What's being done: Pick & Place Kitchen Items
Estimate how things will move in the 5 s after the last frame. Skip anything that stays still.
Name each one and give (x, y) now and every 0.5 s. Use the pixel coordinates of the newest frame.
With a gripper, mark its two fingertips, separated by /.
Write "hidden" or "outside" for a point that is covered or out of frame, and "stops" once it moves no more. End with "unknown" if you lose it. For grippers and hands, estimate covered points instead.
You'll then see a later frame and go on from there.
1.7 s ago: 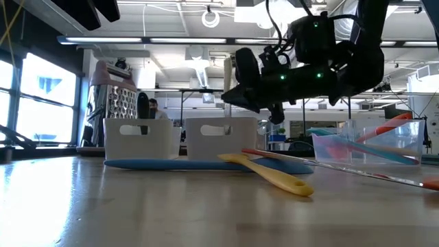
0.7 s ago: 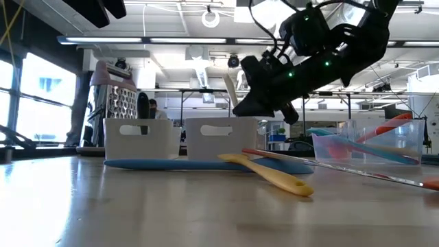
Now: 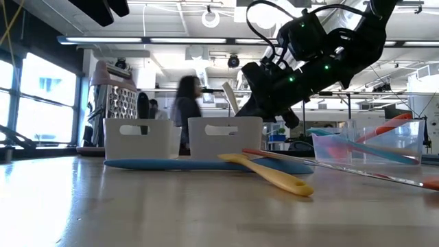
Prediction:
cream-handled knife: (239, 115) (232, 126) (226, 136) stops
robot's left gripper: (130, 5)/(117, 12) (130, 5)/(117, 12) (126, 8)/(113, 14) (130, 5)/(119, 12) (131, 5)/(120, 12) (189, 28)/(187, 29) (228, 18)/(234, 12) (231, 16)/(238, 5) stops
robot's right gripper: (236, 118)/(237, 119) (231, 112)/(239, 118) (222, 4)/(218, 21) outside (315, 38)/(282, 45) outside/(436, 36) outside outside outside/(438, 173) outside/(426, 184) outside/(418, 198)

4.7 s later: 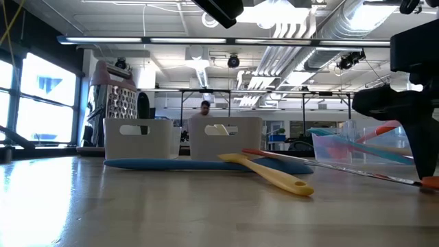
orange spatula: (432, 183) (426, 183) (420, 183) (414, 183) (414, 183) (412, 182) (408, 180) stops
metal knife with red handle: (335, 168) (331, 169) (328, 169) (324, 169) (324, 170) (323, 170) (320, 170) stops
robot's left gripper: (233, 15)/(238, 5) (235, 14)/(241, 3) (237, 13)/outside (235, 14)/outside (235, 14)/outside (235, 14)/outside (235, 14)/outside (238, 12)/outside stops
robot's right gripper: outside/(419, 189) outside/(426, 200) outside outside outside outside/(437, 181) (423, 167)/(423, 167) (427, 169)/(426, 168) (436, 169)/(423, 167) (432, 161)/(395, 158) (417, 158)/(377, 156)

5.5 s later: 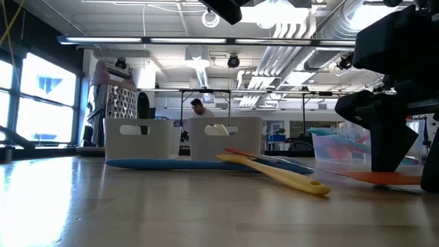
orange spatula: (403, 179) (391, 154) (397, 141) (403, 128) (376, 60) (342, 58) (354, 83) (366, 107) (373, 119) (376, 123) (379, 132)
robot's left gripper: (239, 11)/outside (238, 11)/outside (234, 3)/outside (232, 5)/outside (197, 93)/(186, 96) (164, 102)/(142, 115) (164, 81)/(151, 96) (157, 68)/(146, 83) (158, 68)/(148, 83) (157, 68)/(148, 83) (160, 70)/(151, 84)
robot's right gripper: (427, 208)/(380, 195) (408, 208)/(398, 206) (410, 209)/(408, 208) (403, 154)/(401, 154) (330, 56)/(330, 56) (314, 51)/(314, 51) (329, 99)/(329, 99) (338, 120)/(339, 120) (342, 134)/(344, 133) (338, 133)/(345, 129) (322, 121)/(331, 116)

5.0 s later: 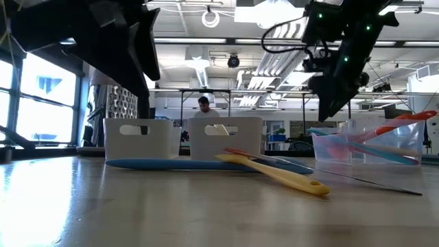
metal knife with red handle: (318, 170) (318, 170) (318, 170) (318, 170) (318, 170) (318, 170) (317, 170) (310, 164) (306, 159) (304, 138) (304, 137)
robot's left gripper: (160, 70)/(151, 84) (169, 69)/(162, 84) (171, 68)/(164, 83) (165, 94)/(157, 109) (162, 102)/(154, 116) (162, 103)/(153, 117) (162, 107)/(153, 121) (161, 108)/(152, 122) (161, 108)/(151, 122) (194, 90)/(187, 106) (236, 79)/(231, 97)
robot's right gripper: (322, 121)/(331, 116) (299, 89)/(302, 100) (293, 55)/(285, 71) (284, 72)/(276, 81) (280, 143)/(281, 144) (288, 158)/(288, 159) (292, 186)/(292, 181) (292, 185)/(292, 185) (291, 176)/(291, 176) (286, 149)/(286, 149) (286, 148)/(286, 148)

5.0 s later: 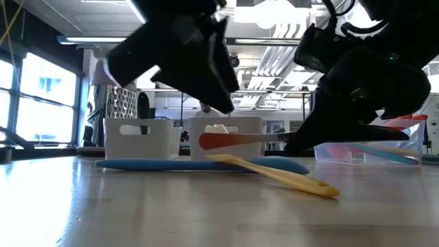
metal knife with red handle: (304, 137) (307, 118) (307, 116) (307, 116) (306, 118) (300, 117) (270, 63) (224, 64) (226, 84) (247, 103) (242, 114)
robot's left gripper: (236, 79)/(231, 97) (249, 99)/(248, 111) (251, 106)/(250, 118) (253, 118)/(253, 119) (251, 121)/(251, 122) (251, 120)/(251, 121) (234, 66)/(233, 66) (202, 57)/(202, 57) (208, 84)/(208, 84) (232, 105)/(233, 105) (223, 125)/(224, 125)
robot's right gripper: (286, 148)/(286, 148) (289, 131)/(289, 131) (290, 128)/(290, 128) (291, 128)/(291, 128) (293, 129)/(291, 128) (300, 76)/(295, 77) (307, 29)/(306, 34) (309, 19)/(308, 27) (310, 24)/(310, 29) (321, 35)/(319, 38) (326, 31)/(324, 34)

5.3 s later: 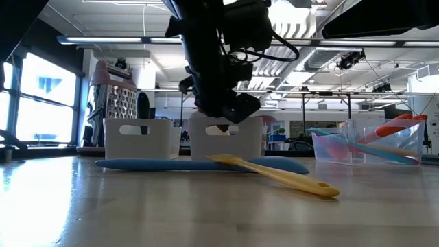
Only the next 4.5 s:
metal knife with red handle: (239, 121) (239, 126) (239, 126) (243, 130) (248, 134) (251, 137) stops
robot's left gripper: (222, 127)/(223, 128) (220, 131)/(221, 132) (218, 131)/(220, 132) (211, 127)/(218, 133) (210, 115)/(217, 124) (200, 64)/(200, 74) (211, 71)/(199, 72) (247, 115)/(229, 124) (263, 127)/(252, 134) (258, 132)/(244, 136)
robot's right gripper: (326, 31)/(324, 34) (326, 30)/(324, 34) (326, 30)/(324, 34) (326, 30)/(324, 35) (326, 31)/(324, 35) (323, 36)/(321, 38) (316, 45)/(313, 48) (336, 12)/(325, 24) (337, 11)/(326, 23) (336, 15)/(325, 26)

